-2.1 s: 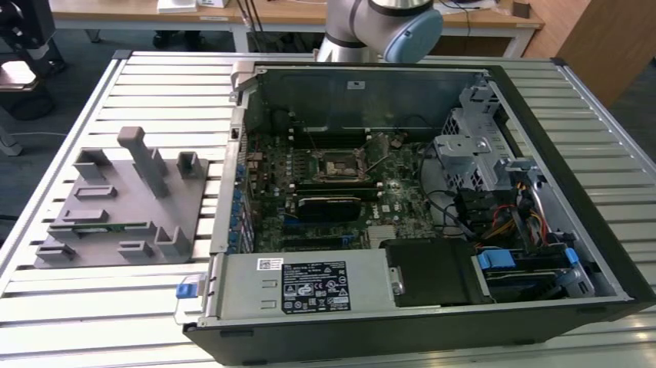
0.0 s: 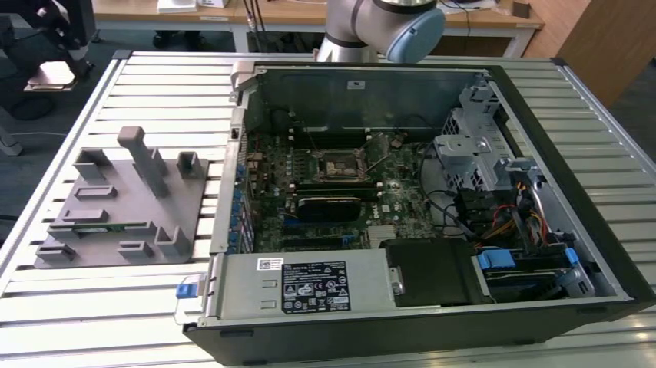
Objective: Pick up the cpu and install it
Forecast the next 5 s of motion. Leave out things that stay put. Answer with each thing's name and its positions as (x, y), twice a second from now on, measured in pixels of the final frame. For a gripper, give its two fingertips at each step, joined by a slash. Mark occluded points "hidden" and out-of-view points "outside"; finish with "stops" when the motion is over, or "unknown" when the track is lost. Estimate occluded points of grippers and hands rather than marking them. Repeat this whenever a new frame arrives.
square metallic CPU chip: (51, 77) (60, 77) (69, 77) (77, 77) (86, 77) (94, 77) (102, 77) (111, 77) (119, 77) (128, 77) (137, 77)
gripper: (88, 86)/(46, 85) (96, 86)/(55, 85) (104, 86)/(62, 85) (112, 86)/(70, 85) (120, 86)/(78, 85) (128, 86)/(87, 85) (136, 86)/(95, 85) (144, 86)/(103, 85) (152, 86)/(111, 85) (160, 86)/(119, 85) (167, 86)/(127, 85)

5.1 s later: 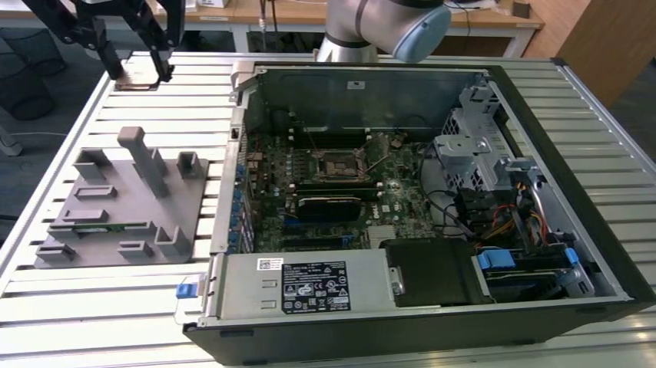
square metallic CPU chip: (138, 77) (147, 77) (156, 77) (165, 77) (174, 77) (183, 77) (193, 77) (201, 77) (211, 77) (223, 77) (239, 76)
gripper: (169, 86)/(128, 85) (176, 86)/(136, 85) (184, 86)/(144, 85) (193, 86)/(153, 85) (202, 86)/(162, 85) (210, 86)/(171, 85) (219, 86)/(180, 85) (228, 86)/(189, 85) (237, 86)/(198, 85) (248, 86)/(209, 85) (259, 86)/(220, 85)

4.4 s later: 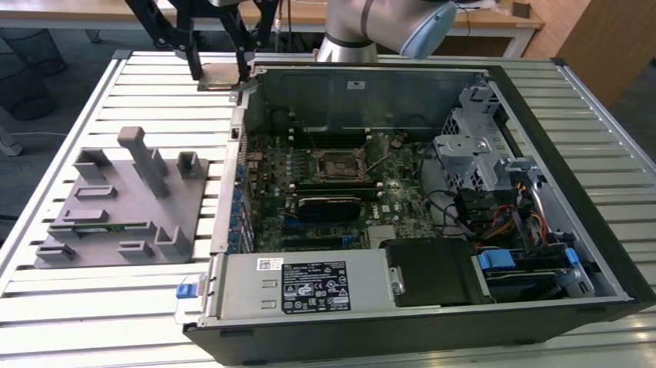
square metallic CPU chip: (219, 77) (236, 76) (252, 76) (268, 76) (285, 75) (304, 75) (312, 74) (323, 73) (335, 72) (338, 70) (340, 69)
gripper: (246, 86)/(207, 85) (256, 86)/(218, 85) (271, 86)/(233, 86) (287, 86)/(249, 86) (303, 85)/(266, 84) (321, 84)/(285, 83) (330, 83)/(294, 83) (339, 81)/(304, 81) (350, 80)/(316, 80) (353, 78)/(320, 78) (355, 78)/(322, 77)

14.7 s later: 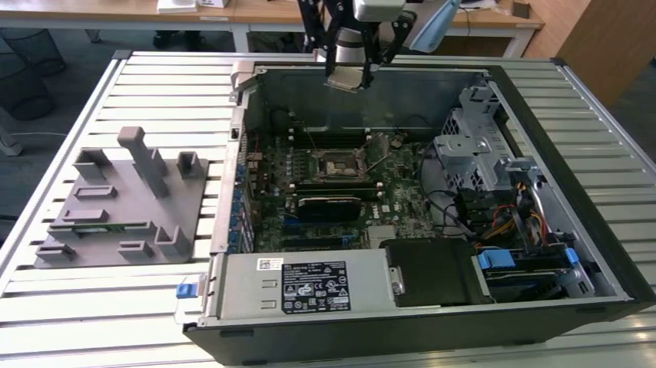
gripper: (362, 91)/(332, 82) (361, 92)/(332, 82) (361, 94)/(333, 82) (361, 95)/(334, 83) (364, 96)/(337, 84) (366, 97)/(340, 85) (365, 99)/(341, 86) (364, 102)/(341, 87) (363, 103)/(342, 88) stops

